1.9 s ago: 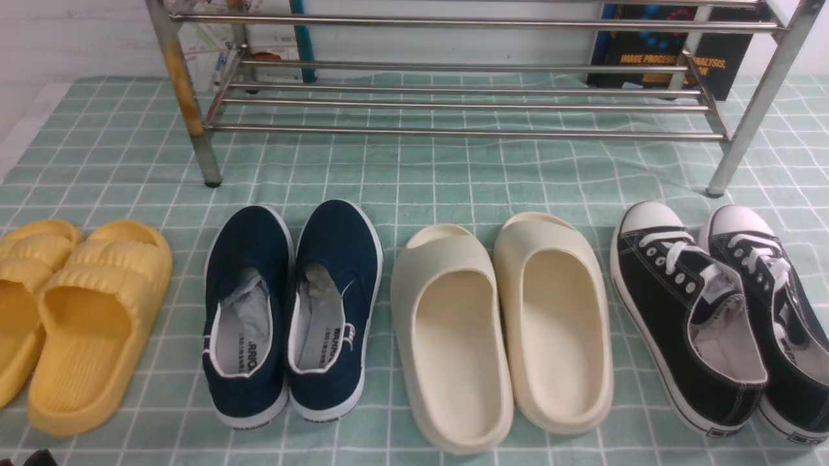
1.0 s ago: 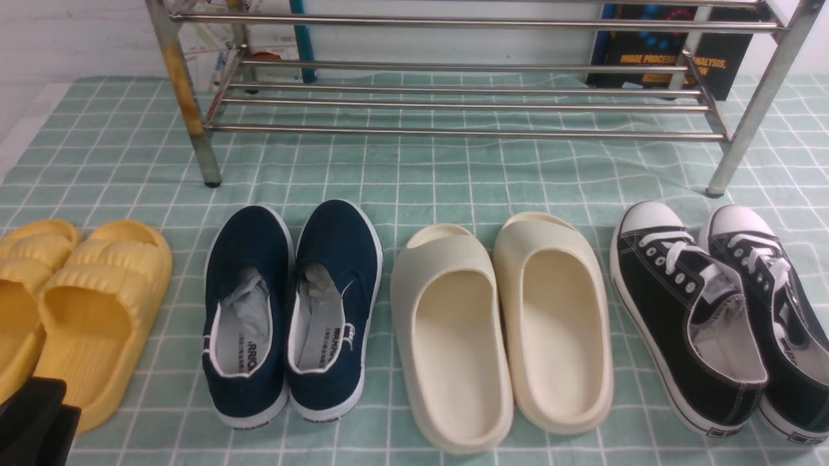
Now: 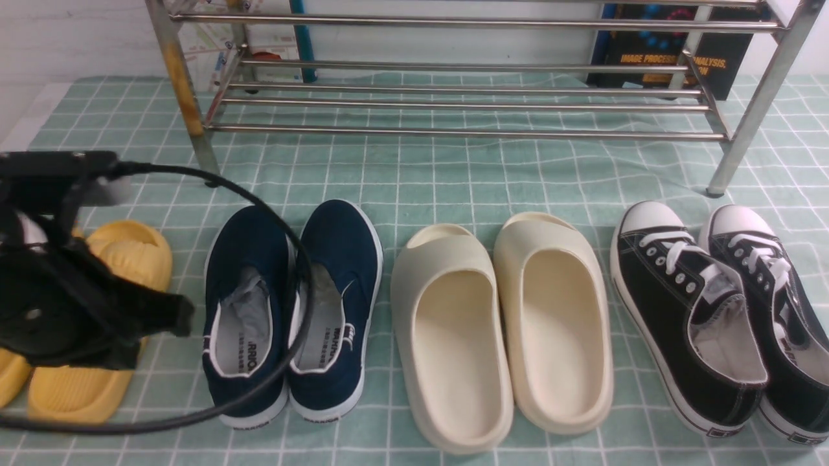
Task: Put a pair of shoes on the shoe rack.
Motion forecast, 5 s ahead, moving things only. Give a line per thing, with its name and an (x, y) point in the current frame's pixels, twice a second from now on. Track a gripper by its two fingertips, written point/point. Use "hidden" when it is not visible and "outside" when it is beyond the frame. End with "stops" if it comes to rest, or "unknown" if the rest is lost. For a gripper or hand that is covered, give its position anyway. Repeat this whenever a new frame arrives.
navy canvas shoe: (249, 315) (249, 315) (238, 296) (245, 234) (261, 153) (273, 118) (279, 110) (277, 112) (274, 117) stops
robot's left gripper: (124, 350)/(127, 350) (181, 356)/(226, 347) (216, 352)/(223, 351) (198, 240)/(201, 240) (236, 166)/(239, 165) (259, 129)/(261, 129) (260, 126)/(271, 123) (235, 89)/(262, 86) (222, 44)/(222, 44) (220, 61)/(220, 61) (240, 168)/(240, 168)

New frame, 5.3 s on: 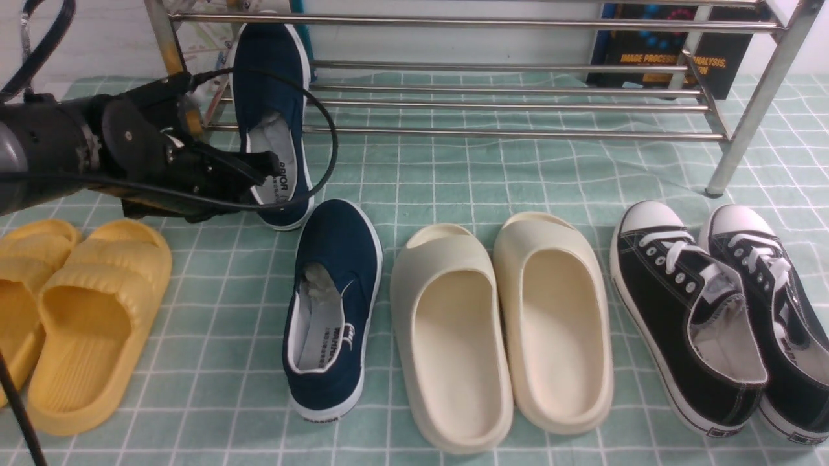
navy canvas shoe: (273, 123) (273, 123) (300, 110) (296, 103) (282, 98) (276, 85) (289, 95) (290, 92) (287, 84) stops
robot's left gripper: (250, 199)/(256, 197) (256, 204)/(292, 193) (275, 186)/(278, 185) (255, 96)/(258, 95) (248, 124)/(251, 122) (252, 93)/(266, 83) (233, 79)/(261, 67) (310, 150)/(310, 150) (303, 109)/(303, 109) (250, 110)/(279, 107) (176, 226)/(207, 221)

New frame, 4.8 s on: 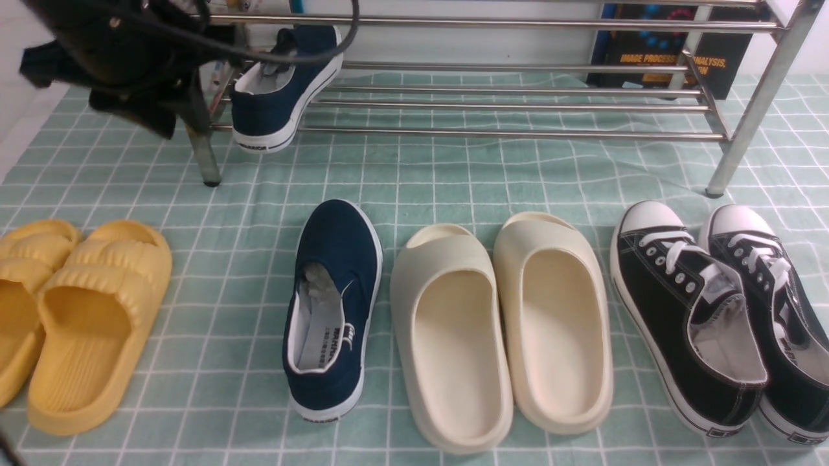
navy canvas shoe: (333, 309) (333, 309) (333, 309) (333, 309) (342, 209) (347, 122) (359, 104) (368, 101) (368, 101) (368, 100) (368, 87)
robot's left gripper: (189, 124)/(219, 121) (219, 348)/(248, 345) (252, 332)/(288, 328) (289, 360)/(329, 354) (306, 268)/(307, 268) (318, 161)/(319, 161) (355, 130)/(357, 129) (342, 111)/(370, 104) (352, 113)/(363, 113) (383, 166)/(383, 166) (376, 135)/(376, 135)

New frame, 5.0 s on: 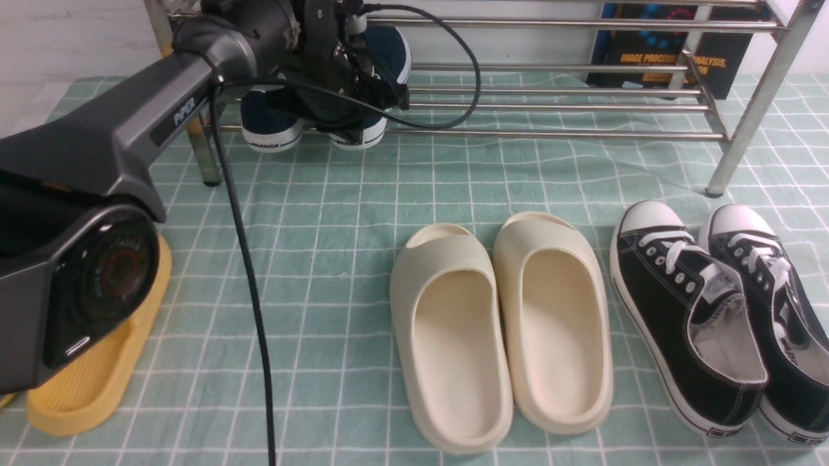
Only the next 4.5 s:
robot's left gripper: (376, 135)/(376, 135) (344, 37)/(344, 37) (141, 41)/(141, 40) outside outside outside outside outside stops

